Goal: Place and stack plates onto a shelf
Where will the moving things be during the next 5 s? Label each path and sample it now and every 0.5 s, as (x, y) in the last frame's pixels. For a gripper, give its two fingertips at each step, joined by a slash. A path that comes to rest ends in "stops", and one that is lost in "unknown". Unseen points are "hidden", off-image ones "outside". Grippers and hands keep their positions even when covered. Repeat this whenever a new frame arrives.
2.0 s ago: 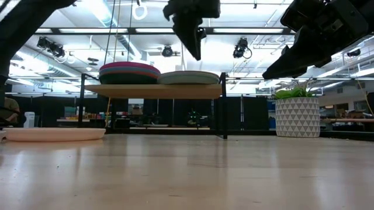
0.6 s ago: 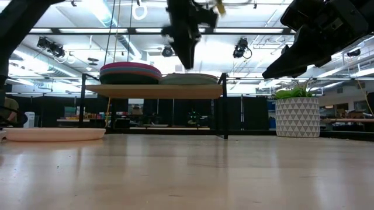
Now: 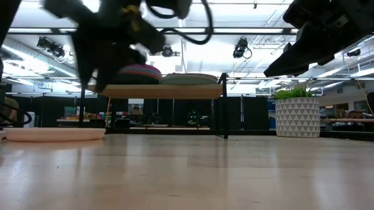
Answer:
beige plate: (0, 136) (0, 136) (0, 136) (0, 136) (0, 136) (33, 112) (75, 81) (117, 51) (157, 36) (183, 38) (188, 52)
robot's left gripper: (99, 91)/(86, 88) (34, 108)/(14, 108) outside outside outside outside outside (86, 35)/(86, 35) (141, 21)/(141, 21) (169, 32)/(169, 32) (176, 46)/(176, 46)
robot's right gripper: (268, 70)/(264, 74) (267, 68)/(263, 72) (263, 65)/(259, 69) (237, 45)/(236, 48) (229, 42)/(228, 44) (229, 42)/(228, 45) (230, 45)/(229, 47) (231, 49)/(230, 52) (243, 60)/(243, 62) (244, 26)/(243, 29) (269, 29)/(264, 34)

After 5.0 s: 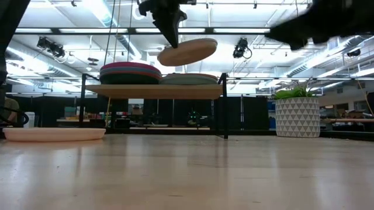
beige plate: (188, 52) (196, 48) (193, 61) (190, 69) (189, 72) stops
peach plate: (54, 134) (54, 134) (54, 134) (54, 134) (54, 134) (54, 134) (54, 134) (54, 134) (54, 134) (64, 129) (121, 74)
robot's left gripper: (176, 46)/(176, 46) (182, 45)/(182, 45) (177, 59)/(177, 59) (177, 67)/(177, 67) (178, 59)/(173, 60) (123, 70)/(113, 66) (79, 108)/(71, 108) (60, 129)/(56, 131) (62, 130)/(58, 133) (61, 137)/(60, 137) (96, 69)/(96, 68)
robot's right gripper: (269, 29)/(264, 34) (284, 33)/(279, 38) (258, 34)/(256, 36) (256, 32)/(254, 35) (256, 32)/(254, 34) (258, 32)/(255, 34) (253, 38)/(251, 40) (241, 50)/(240, 51) (239, 54)/(237, 55) stops

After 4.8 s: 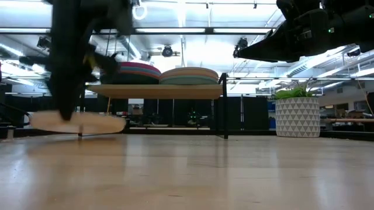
peach plate: (78, 122) (171, 19) (189, 39) (194, 58) (190, 64) (193, 59) (191, 64) (190, 69) (189, 72) stops
robot's left gripper: (67, 123)/(67, 123) outside (194, 30)/(194, 30) (192, 54)/(192, 54) (185, 59)/(185, 59) (191, 44)/(191, 44) (180, 53)/(180, 53) (187, 49)/(186, 50) (185, 29)/(177, 17) (116, 108)/(107, 98) (129, 83)/(120, 79)
robot's right gripper: (239, 54)/(238, 55) (240, 56)/(238, 57) (240, 56)/(239, 57) (241, 57)/(239, 58) (241, 56)/(239, 57) (241, 57)/(239, 58) (241, 56)/(239, 57) (241, 57)/(239, 58) (241, 61)/(239, 62) (240, 60)/(238, 61) (250, 24)/(249, 27)

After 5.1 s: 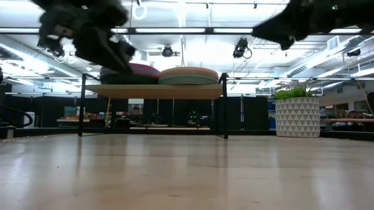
robot's left gripper: (130, 74)/(122, 72) (116, 63)/(110, 61) (102, 66)/(96, 64) (96, 62)/(89, 60) (93, 46)/(87, 43) (88, 44)/(86, 43) (85, 43)/(84, 42) (85, 43)/(84, 43) (85, 41)/(84, 40) (86, 34)/(85, 33) (86, 34)/(85, 33)
robot's right gripper: (252, 29)/(251, 32) (265, 21)/(264, 24) (274, 23)/(273, 26) (281, 35)/(281, 38) (284, 51)/(284, 54) (287, 59)/(287, 62) (286, 63)/(287, 66) (286, 48)/(286, 51) (286, 59)/(286, 62) stops

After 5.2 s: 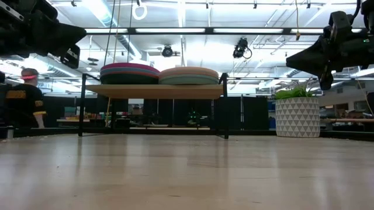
robot's left gripper: (86, 34)/(85, 33) (85, 43)/(84, 42) (86, 49)/(85, 48) (86, 47)/(85, 46) (86, 39)/(85, 38) (91, 43)/(90, 42) (92, 44)/(91, 43) (92, 37)/(91, 36) stops

